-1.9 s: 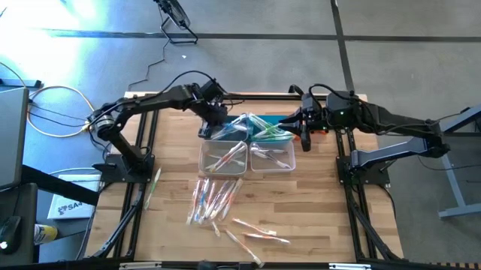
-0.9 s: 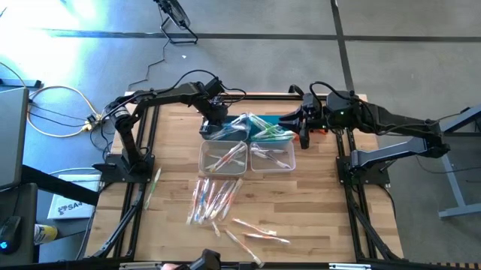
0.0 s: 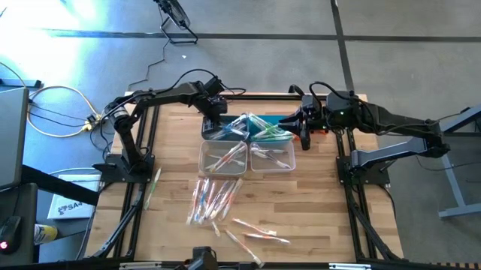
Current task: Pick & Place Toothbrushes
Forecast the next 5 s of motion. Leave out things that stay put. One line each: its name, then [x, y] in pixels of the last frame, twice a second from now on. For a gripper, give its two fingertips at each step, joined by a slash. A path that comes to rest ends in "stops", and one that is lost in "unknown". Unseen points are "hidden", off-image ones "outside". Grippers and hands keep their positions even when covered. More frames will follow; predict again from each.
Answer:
robot's left gripper: [220, 120]/[220, 125] [220, 120]/[221, 125] [218, 129]/[218, 129] [211, 124]/[211, 124] [203, 138]/[203, 138] [208, 149]/[208, 149] stops
robot's right gripper: [278, 125]/[279, 122] [278, 125]/[279, 122] [279, 125]/[279, 122] [279, 127]/[279, 123] [279, 127]/[279, 123] [279, 130]/[279, 126] [279, 139]/[278, 135] [268, 147]/[268, 143] [266, 170]/[265, 167] [279, 194]/[279, 194] [275, 210]/[275, 210]

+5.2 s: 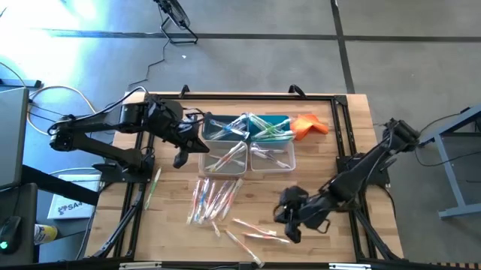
robot's right gripper: [276, 220]/[276, 220] [279, 235]/[279, 235] [284, 240]/[284, 240] [280, 238]/[281, 233] [278, 238]/[280, 231] [278, 238]/[280, 231] [280, 241]/[281, 234] stops

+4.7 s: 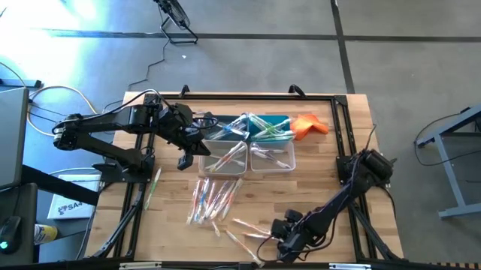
wrapped red toothbrush: [267, 238] [267, 238] [268, 237] [270, 225] [268, 204] [262, 169] [253, 144] [249, 135] stops
robot's left gripper: [209, 154]/[209, 154] [209, 154]/[209, 154] [209, 154]/[209, 154] [207, 155]/[207, 155] [210, 154]/[210, 154] [220, 148]/[220, 148] [228, 140]/[228, 140] [243, 136]/[242, 141] [245, 129]/[244, 139] stops
robot's right gripper: [278, 245]/[280, 236] [280, 243]/[281, 237] [285, 241]/[285, 241] [285, 242]/[285, 242] [278, 209]/[278, 208] [271, 173]/[271, 172] [262, 150]/[262, 149] [258, 140]/[258, 140] stops

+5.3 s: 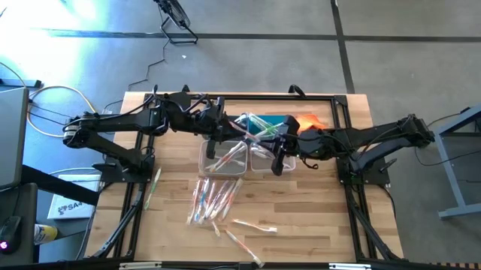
wrapped red toothbrush: [247, 133] [245, 133] [238, 129] [225, 128] [218, 134] [210, 140] [213, 147] [218, 154] [220, 158] stops
robot's left gripper: [246, 131]/[246, 134] [246, 133]/[246, 134] [235, 119]/[235, 120] [224, 119]/[224, 120] [220, 125]/[220, 126] [207, 128]/[208, 129] [207, 140]/[208, 140] [214, 147]/[214, 148] [216, 153]/[217, 154] [218, 156]/[219, 158] [216, 154]/[221, 158]
robot's right gripper: [259, 141]/[259, 140] [258, 144]/[258, 143] [260, 145]/[264, 132] [279, 135]/[282, 121] stops

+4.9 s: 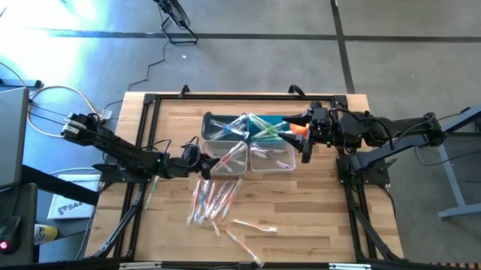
robot's left gripper: [217, 156]/[221, 160] [216, 148]/[221, 156] [218, 132]/[225, 142] [227, 140]/[230, 145] [223, 146]/[224, 148] [218, 150]/[218, 151] [206, 145]/[206, 145] [205, 146]/[205, 146] stops
robot's right gripper: [279, 133]/[283, 120] [279, 133]/[283, 120] [279, 133]/[283, 120] [279, 133]/[283, 120] [279, 134]/[283, 120] [279, 135]/[283, 121] [279, 135]/[283, 121] [275, 138]/[277, 125] [264, 164]/[264, 149] [267, 184]/[268, 166] [264, 214]/[266, 202]

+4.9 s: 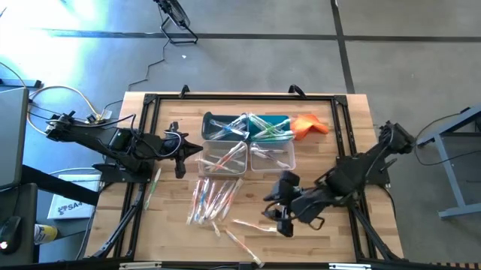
wrapped red toothbrush: [255, 226] [255, 226] [255, 226] [255, 226] [255, 226] [255, 225] [255, 221] [256, 220] [251, 203] [247, 173] [250, 157]
robot's right gripper: [264, 211]/[265, 199] [262, 220]/[265, 210] [265, 229]/[267, 219] [263, 232]/[265, 221] [263, 232]/[265, 222] [264, 229]/[266, 222] [265, 227]/[265, 226] [267, 230]/[268, 230] [265, 213]/[265, 213] [263, 184]/[263, 184] [260, 164]/[260, 163]

